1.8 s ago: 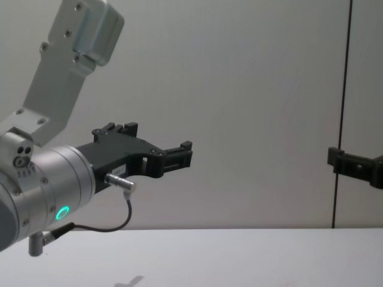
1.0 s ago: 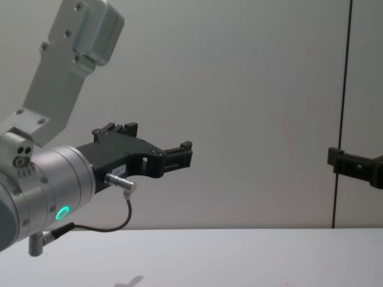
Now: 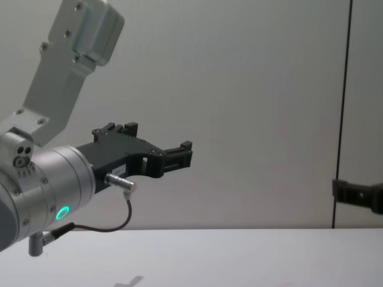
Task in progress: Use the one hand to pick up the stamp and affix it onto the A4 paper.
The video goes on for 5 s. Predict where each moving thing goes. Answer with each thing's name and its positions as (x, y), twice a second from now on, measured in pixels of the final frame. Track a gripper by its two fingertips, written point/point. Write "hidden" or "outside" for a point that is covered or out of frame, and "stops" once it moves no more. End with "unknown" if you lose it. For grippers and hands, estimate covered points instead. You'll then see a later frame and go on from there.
brown wooden stamp: hidden hidden hidden hidden hidden hidden hidden hidden hidden (362, 257) (331, 276)
right gripper: (335, 186)/(382, 179) (369, 226)/(382, 222) outside outside outside outside outside outside outside (341, 261)/(359, 252) (323, 276)/(341, 270)

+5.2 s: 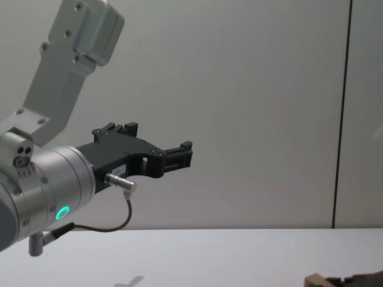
brown wooden stamp: (319, 283) (293, 286) (282, 286) hidden hidden hidden (272, 279) (289, 251) (333, 245) hidden hidden
right gripper: (311, 286)/(330, 281) outside outside outside outside outside (263, 282)/(282, 274) (279, 252)/(297, 245) (322, 244)/(339, 237) outside outside

